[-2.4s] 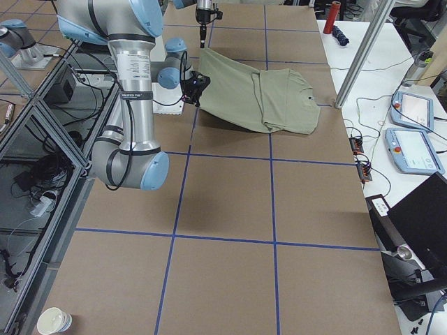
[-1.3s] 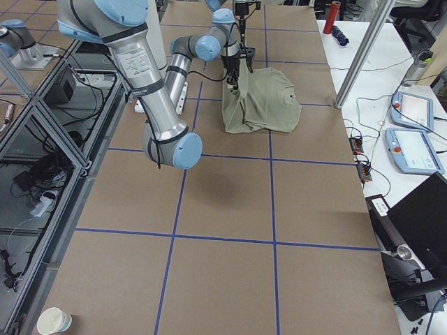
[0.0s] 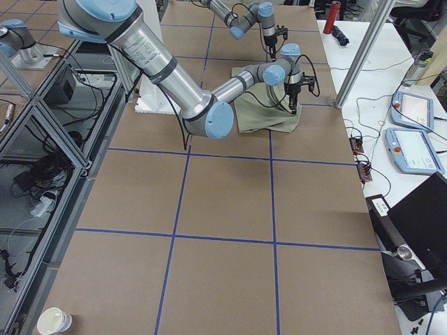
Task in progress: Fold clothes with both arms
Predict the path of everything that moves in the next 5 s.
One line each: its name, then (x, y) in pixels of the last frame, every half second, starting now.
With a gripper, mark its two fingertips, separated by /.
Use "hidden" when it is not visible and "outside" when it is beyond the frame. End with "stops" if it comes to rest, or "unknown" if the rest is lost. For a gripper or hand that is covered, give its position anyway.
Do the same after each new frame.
robot's left gripper: (274, 63)/(274, 63) (275, 64)/(275, 64) (278, 61)/(278, 62) (278, 61)/(278, 62) (273, 54)/(270, 60) (248, 57)/(246, 61) (237, 66)/(237, 69) (237, 68)/(237, 71) (235, 71)/(235, 73) (234, 73)/(234, 73) (243, 66)/(243, 66)
robot's right gripper: (293, 113)/(293, 113) (295, 117)/(295, 117) (294, 119)/(293, 119) (292, 119)/(291, 120) (295, 113)/(296, 122) (298, 111)/(299, 122) stops

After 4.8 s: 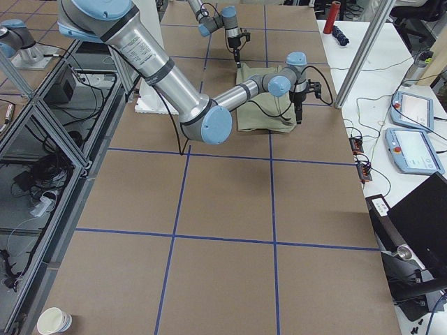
olive green shirt: (267, 99) (269, 89) (279, 83) (286, 79) (287, 79) (288, 79) (288, 79) (288, 79) (288, 79) (285, 81) (273, 89)
robot's left gripper: (237, 70)/(237, 70) (257, 58)/(257, 58) (288, 54)/(288, 54) (302, 48)/(302, 49) (300, 41)/(298, 47) (298, 39)/(294, 46) stops
robot's right gripper: (297, 112)/(299, 124) (297, 112)/(299, 124) (297, 113)/(298, 125) (296, 110)/(297, 122) (285, 96)/(282, 108) (271, 93)/(268, 101) (268, 94)/(265, 100) (267, 98)/(265, 103) (266, 100)/(265, 102) (266, 101)/(266, 101) (257, 105)/(257, 105)

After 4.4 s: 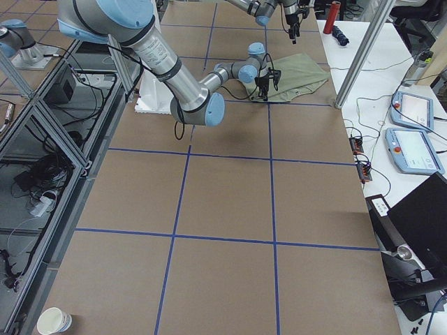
olive green shirt: (288, 79) (276, 87) (265, 96) (258, 99) (252, 101) stops
robot's right gripper: (265, 101)/(265, 101) (261, 103)/(261, 103) (232, 103)/(232, 104) (206, 101)/(206, 101) (207, 101)/(206, 104) (212, 94)/(212, 104) (208, 96)/(212, 105) (205, 102)/(209, 109) (204, 103)/(207, 108) stops

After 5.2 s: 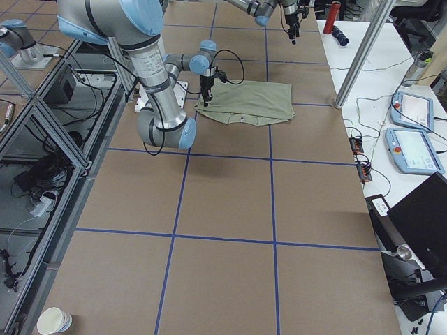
robot's right gripper: (206, 106)/(206, 107) (205, 110)/(205, 110) (201, 114)/(202, 115) (206, 107)/(209, 114) (210, 102)/(214, 111) (211, 106)/(212, 109) (211, 107)/(212, 108) (212, 108)/(212, 108) (208, 115)/(208, 115) (203, 115)/(204, 118) (216, 104)/(216, 115)

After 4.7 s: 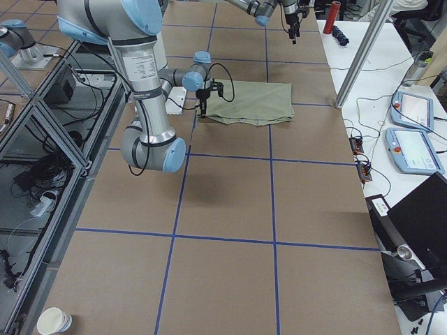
robot's left gripper: (297, 38)/(294, 45) (292, 39)/(290, 45) (261, 41)/(260, 43) (230, 50)/(232, 50) (217, 64)/(221, 63) (213, 74)/(217, 72) (210, 77)/(214, 75) (206, 78)/(209, 77) stops
robot's right gripper: (205, 113)/(205, 118) (221, 100)/(221, 112) (228, 91)/(226, 105) stops

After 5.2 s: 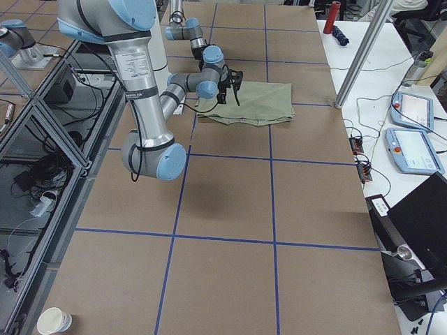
robot's left gripper: (207, 82)/(208, 81) (207, 82)/(208, 81) (207, 81)/(207, 81) (207, 81)/(207, 81) (207, 81)/(207, 81) (207, 81)/(207, 81) (207, 81)/(207, 81) (205, 77)/(205, 77) (200, 60)/(201, 60) (211, 52)/(211, 52) (239, 64)/(239, 64)
robot's right gripper: (229, 88)/(225, 103) (229, 94)/(222, 107) (215, 103)/(205, 112) (207, 108)/(197, 117) (207, 109)/(199, 117) (207, 110)/(200, 116) (204, 113)/(203, 113) (207, 108)/(206, 109) (207, 91)/(206, 92) (214, 85)/(213, 86) (237, 94)/(236, 95)

